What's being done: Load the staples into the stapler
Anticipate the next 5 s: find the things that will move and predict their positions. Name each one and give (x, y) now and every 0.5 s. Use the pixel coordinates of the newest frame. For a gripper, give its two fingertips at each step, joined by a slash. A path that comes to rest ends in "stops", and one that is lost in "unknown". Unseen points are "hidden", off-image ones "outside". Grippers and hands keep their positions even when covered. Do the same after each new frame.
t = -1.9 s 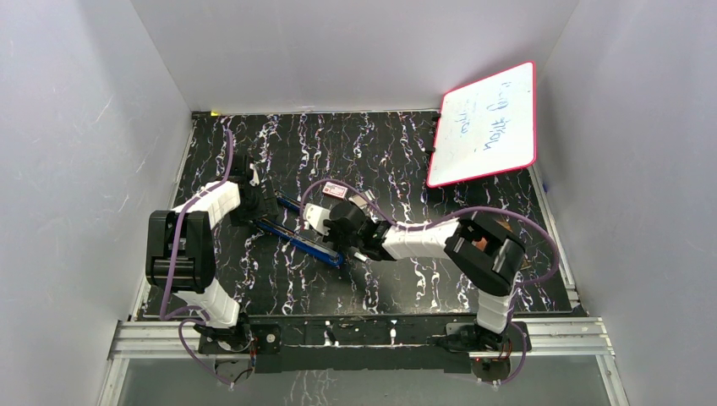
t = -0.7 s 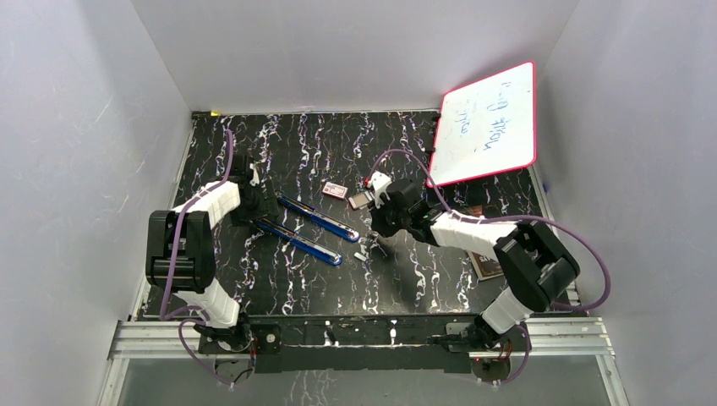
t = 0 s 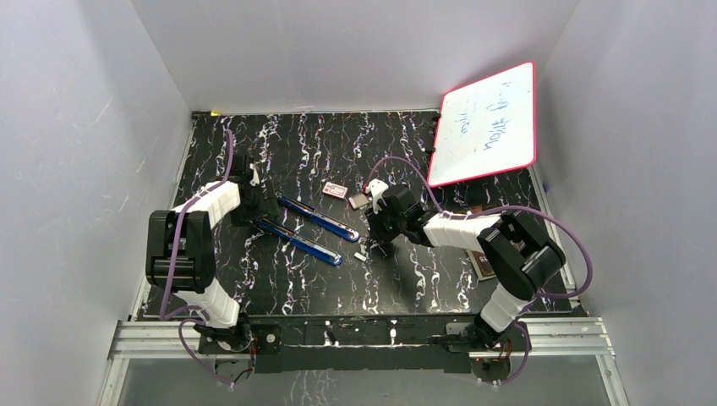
right gripper: (370, 238)/(374, 234) (368, 240)/(373, 236) (367, 241)/(372, 238) (367, 241)/(372, 238) (368, 241)/(372, 237) (363, 233)/(366, 230) (342, 216)/(344, 212) (337, 226)/(339, 223) stops

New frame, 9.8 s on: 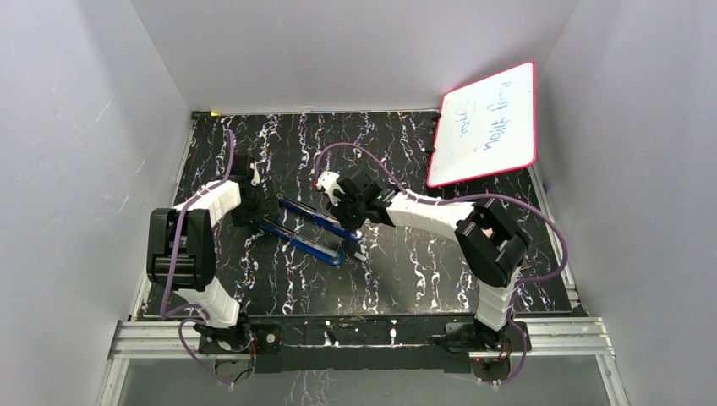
right gripper: (334, 222)/(337, 219) (320, 236)/(323, 233) (316, 238)/(319, 234) (316, 238)/(319, 234) (318, 236)/(322, 233) (324, 232)/(327, 229) (323, 235)/(326, 232) (318, 243)/(321, 239) (317, 244)/(320, 240) (321, 241)/(324, 237) (355, 215)/(359, 210)

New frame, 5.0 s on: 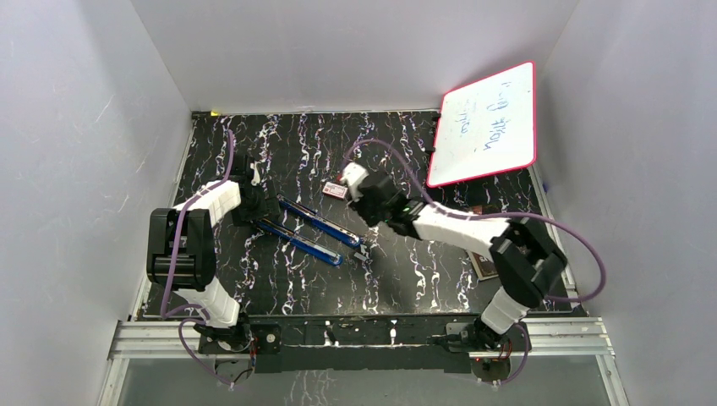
left gripper: (255, 225)/(264, 216) (269, 196)/(274, 184) (279, 181)/(281, 168) (283, 177)/(283, 164) (285, 176)/(285, 163) (286, 175)/(287, 162) stops
right gripper: (354, 213)/(357, 209) (366, 230)/(371, 228) (365, 234)/(371, 232) (365, 235)/(371, 232) (367, 235)/(372, 231) (368, 235)/(373, 230) (369, 236)/(373, 230) (369, 235)/(373, 230) (370, 234)/(373, 230) (371, 234)/(373, 231) (365, 217)/(367, 214)

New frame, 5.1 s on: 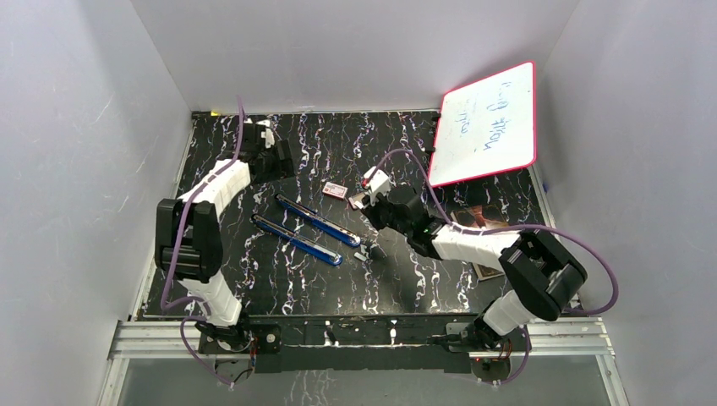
left gripper: (291, 176)/(292, 163) (275, 200)/(286, 192) stops
right gripper: (364, 215)/(366, 212) (339, 223)/(341, 220) (334, 222)/(336, 219) stops

